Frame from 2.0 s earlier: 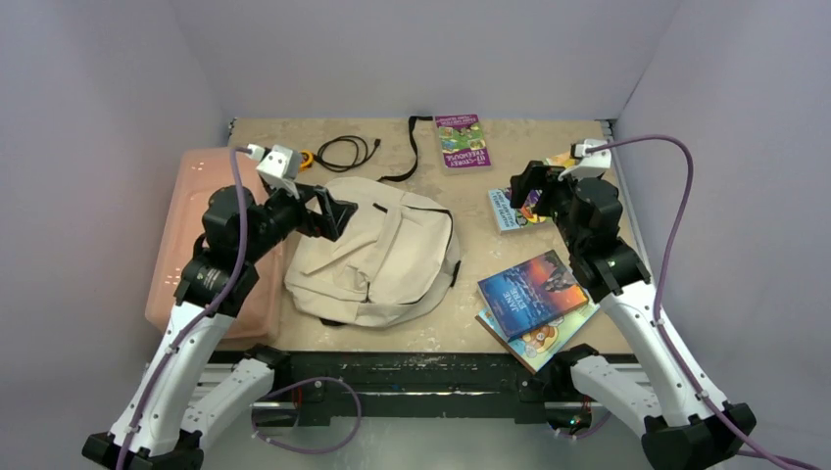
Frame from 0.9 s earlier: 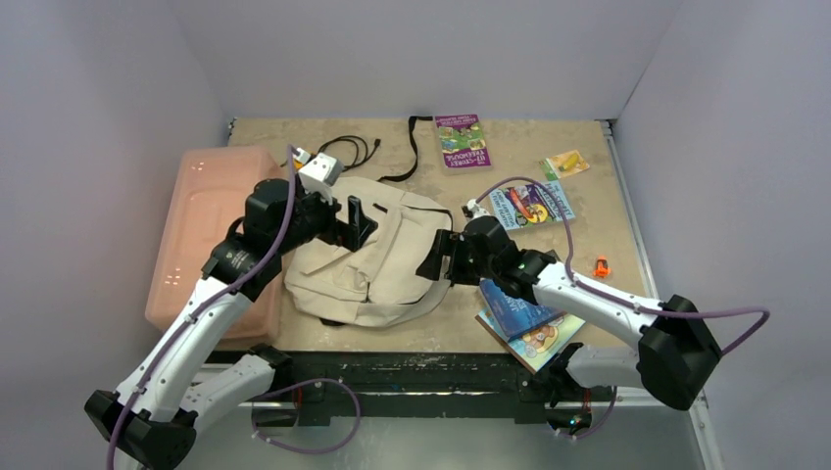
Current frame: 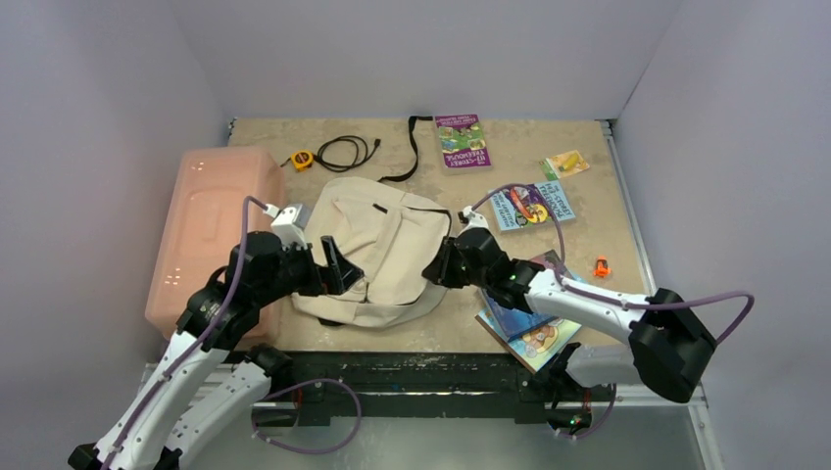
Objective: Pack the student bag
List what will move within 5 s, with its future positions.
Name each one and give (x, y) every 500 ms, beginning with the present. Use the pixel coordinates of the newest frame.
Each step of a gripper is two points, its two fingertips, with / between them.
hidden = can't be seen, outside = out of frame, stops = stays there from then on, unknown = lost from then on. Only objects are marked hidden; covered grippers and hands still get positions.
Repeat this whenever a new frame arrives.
robot's left gripper: (330, 272)/(361, 272) (310, 286)/(343, 283) (301, 295)/(335, 292) (318, 300)/(350, 297) (339, 311)/(359, 300) (335, 318)/(356, 295) (344, 300)/(347, 298) (337, 296)/(337, 296) (336, 305)/(347, 298) (337, 277)/(364, 273) (354, 262)/(379, 264)
robot's right gripper: (422, 272)/(428, 273) (382, 256)/(406, 252) (356, 291)/(373, 287) (364, 289)/(364, 289) (359, 280)/(359, 280) (359, 278)/(359, 278) (359, 279)/(359, 279) (415, 267)/(415, 267) (433, 264)/(433, 264) (395, 249)/(395, 249) (380, 237)/(380, 237)

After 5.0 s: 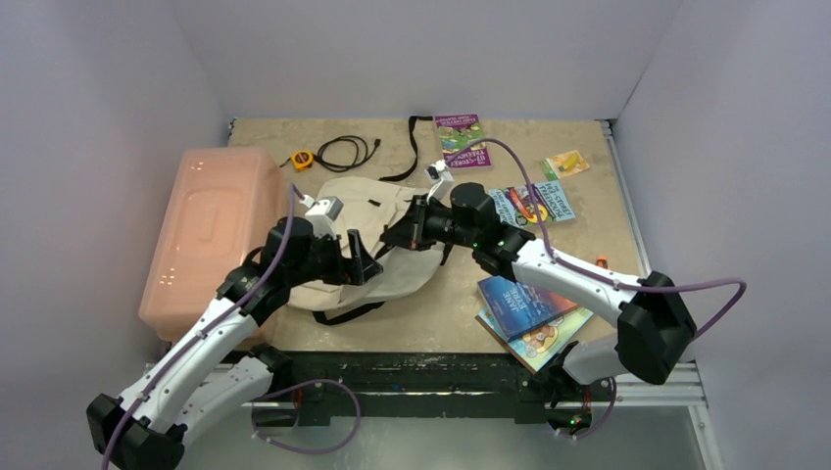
robot's left gripper: (355, 266)/(381, 268) (368, 281)/(389, 282) (371, 278)/(371, 278) (357, 281)/(357, 281) (357, 283)/(361, 283) (356, 258)/(388, 267) (384, 238)/(407, 257) (402, 247)/(402, 247) (388, 239)/(388, 239) (389, 244)/(392, 247) (384, 229)/(410, 244)
robot's right gripper: (380, 237)/(380, 237) (377, 241)/(377, 241) (385, 244)/(385, 244) (426, 237)/(426, 237) (440, 228)/(440, 228) (429, 230)/(429, 230) (420, 229)/(420, 229) (421, 221)/(421, 221) (449, 198)/(449, 198) (435, 189)/(435, 189) (429, 189)/(429, 189)

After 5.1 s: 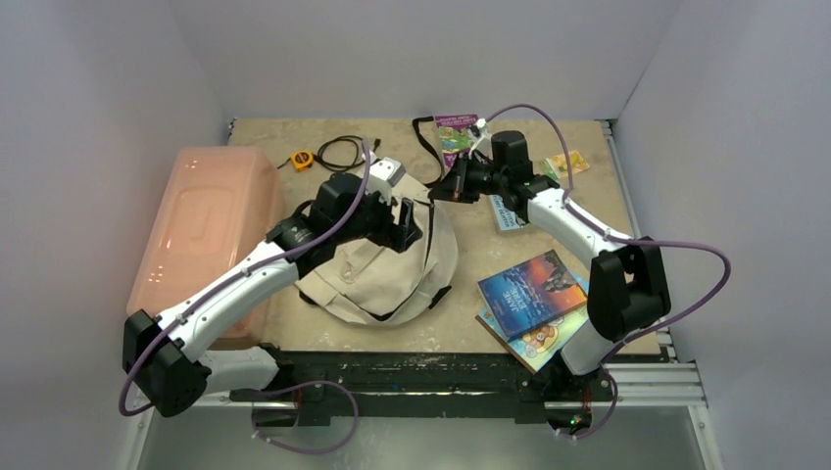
dark blue Jane Eyre book: (532, 295) (532, 295) (532, 295) (532, 295) (532, 295) (532, 295) (530, 292) (523, 288) (494, 274) (489, 268) (485, 263)
large light blue cartoon book: (540, 318) (540, 318) (540, 318) (540, 318) (540, 318) (540, 318) (538, 314) (533, 308) (510, 292) (516, 281) (538, 249)
robot's left gripper: (395, 220)/(420, 233) (415, 233)/(432, 239) (412, 231)/(412, 231) (406, 230)/(407, 230) (405, 236)/(405, 236) (409, 241)/(409, 241) (413, 245)/(413, 245) stops
robot's right gripper: (429, 194)/(429, 194) (427, 195)/(427, 195) (428, 194)/(428, 194) (420, 185)/(420, 185) (431, 177)/(445, 178) (517, 203)/(547, 221) (595, 270)/(604, 306) (562, 265)/(574, 295) (524, 247)/(540, 272) (532, 262)/(532, 262) (589, 224)/(589, 224)

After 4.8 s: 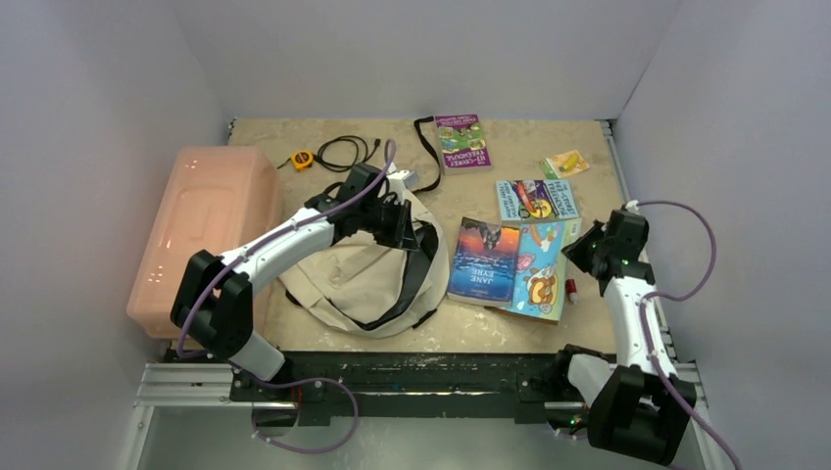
large light blue cartoon book: (535, 269) (545, 207) (470, 204) (453, 207) (446, 214) (444, 223) (452, 229) (484, 221) (503, 247) (489, 269) (463, 293)
robot's left gripper: (418, 248)/(419, 248) (412, 244)/(429, 247) (401, 199)/(415, 202) (419, 195)/(416, 199) (418, 206)/(418, 206) (416, 211)/(416, 211) (419, 219)/(419, 219) (396, 218)/(413, 223) (408, 282)/(423, 290) (406, 270)/(406, 270) (377, 217)/(377, 217)
robot's right gripper: (565, 249)/(565, 249) (563, 181)/(563, 181) (493, 176)/(493, 176) (477, 180)/(477, 180) (473, 190)/(475, 192) (458, 232)/(460, 219) (458, 240)/(457, 238) (490, 217)/(490, 217) (507, 243)/(507, 243) (496, 266)/(496, 266) (468, 296)/(468, 296)

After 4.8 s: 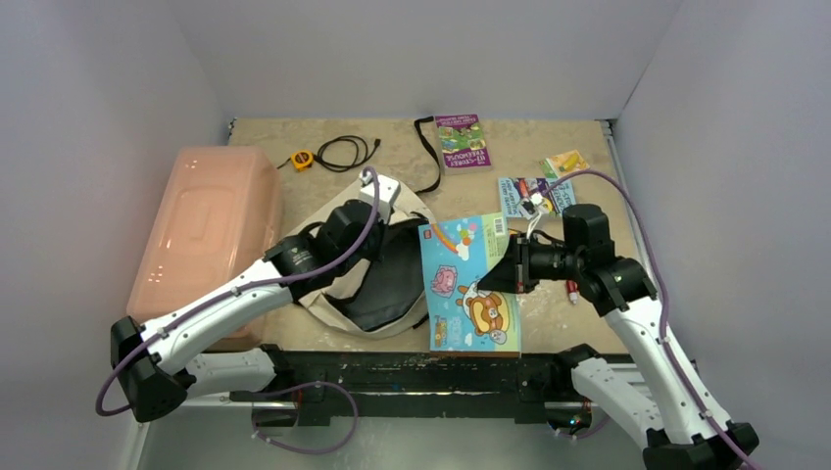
large light blue cartoon book: (471, 284) (444, 311) (428, 287) (412, 262) (406, 262) (399, 262) (384, 259) stops
robot's left gripper: (382, 232)/(382, 232) (377, 213)/(377, 213) (387, 219)/(387, 219) (391, 224)/(391, 224) (385, 222)/(385, 222) (391, 226)/(391, 226) (406, 231)/(406, 231) (400, 223)/(400, 223) (400, 224)/(400, 224) (389, 218)/(389, 218) (391, 220)/(391, 220)
robot's right gripper: (477, 283)/(477, 283) (450, 305)/(450, 305) (430, 285)/(430, 285) (422, 260)/(422, 260) (423, 267)/(423, 267) (405, 270)/(405, 270) (392, 249)/(392, 249) (387, 246)/(395, 257) (372, 245)/(372, 245) (370, 248)/(387, 263) (393, 272)/(421, 274)

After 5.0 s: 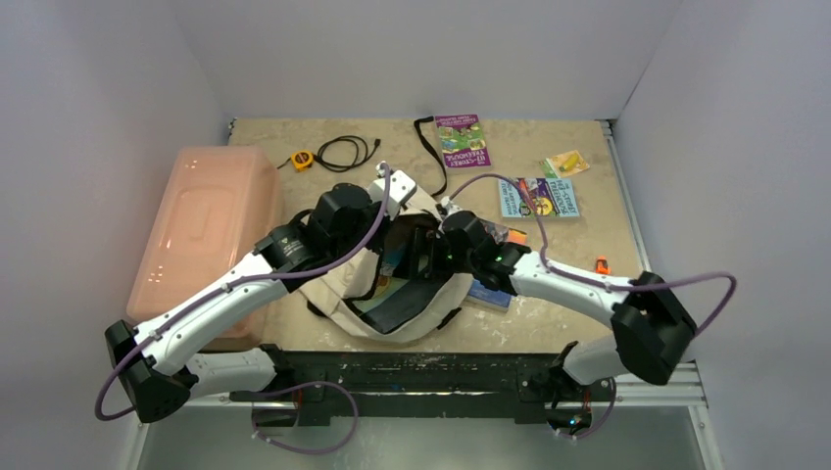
robot's left gripper: (391, 220)/(391, 220) (402, 224)/(402, 224) (388, 218)/(388, 218) (364, 214)/(364, 214) (379, 223)/(403, 240) (470, 217)/(496, 225) (466, 226)/(488, 228) (471, 240)/(482, 240) (491, 229)/(496, 229) (489, 233)/(489, 233) (488, 229)/(488, 229)
robot's right gripper: (394, 272)/(422, 274) (404, 258)/(429, 259) (404, 245)/(428, 246) (489, 220)/(519, 230) (506, 234)/(532, 249) (513, 242)/(532, 253) (513, 254)/(527, 261) (513, 254)/(527, 261) (512, 253)/(525, 260) (512, 254)/(525, 261) (505, 238)/(531, 250)

